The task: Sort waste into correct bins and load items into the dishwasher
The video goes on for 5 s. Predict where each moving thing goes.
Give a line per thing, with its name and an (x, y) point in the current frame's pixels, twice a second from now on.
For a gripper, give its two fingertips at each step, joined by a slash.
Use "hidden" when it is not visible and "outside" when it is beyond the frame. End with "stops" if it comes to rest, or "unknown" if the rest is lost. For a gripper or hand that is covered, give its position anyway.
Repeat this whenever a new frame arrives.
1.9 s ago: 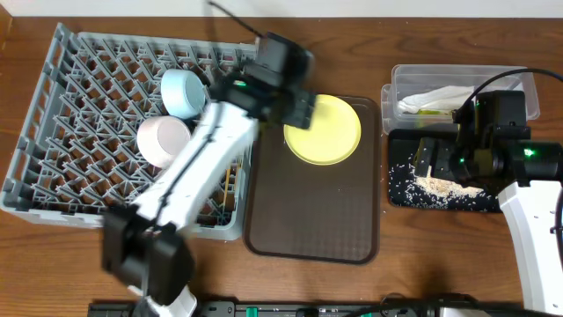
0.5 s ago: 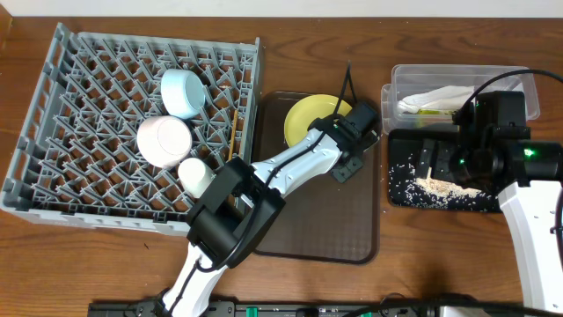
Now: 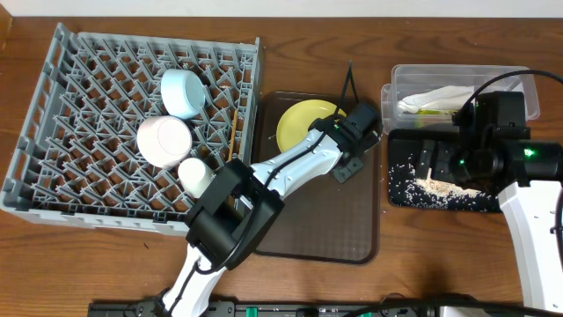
yellow plate: (312, 131) (316, 132) (304, 97) (252, 72) (249, 72) (250, 77) (246, 88) (244, 94) stops
robot's left gripper: (344, 164)/(345, 165) (352, 146)/(353, 148) (320, 92)/(322, 93) (271, 66)/(273, 66) (265, 64)/(267, 64) (266, 67)/(267, 67) (260, 75)/(262, 75) (233, 71)/(262, 73) (189, 130)/(228, 128) (178, 155)/(219, 153) (166, 179)/(210, 182)
robot's right gripper: (417, 163)/(463, 173) (417, 163)/(463, 172) (417, 163)/(463, 172) (416, 162)/(463, 172) (416, 162)/(463, 172) (416, 163)/(463, 172) (416, 163)/(463, 173) (416, 160)/(463, 170) (413, 109)/(459, 116) (419, 145)/(468, 153) (428, 203)/(480, 210)

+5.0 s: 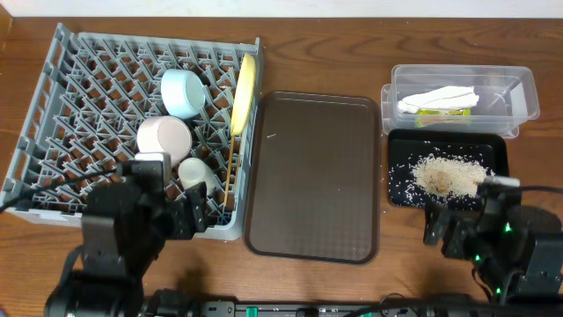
robot's left gripper: (166, 179)/(210, 182) (163, 181)/(208, 185) (163, 181)/(208, 185) (163, 181)/(208, 185) (163, 181)/(208, 185) (163, 181)/(208, 185) (163, 181)/(208, 185) (162, 183)/(207, 188) (171, 191)/(211, 195) (172, 178)/(212, 182) (168, 178)/(208, 181)
robot's right gripper: (428, 203)/(480, 210) (426, 219)/(477, 227) (433, 190)/(486, 195) (426, 175)/(477, 174) (415, 177)/(465, 174) (411, 182)/(460, 178) stops

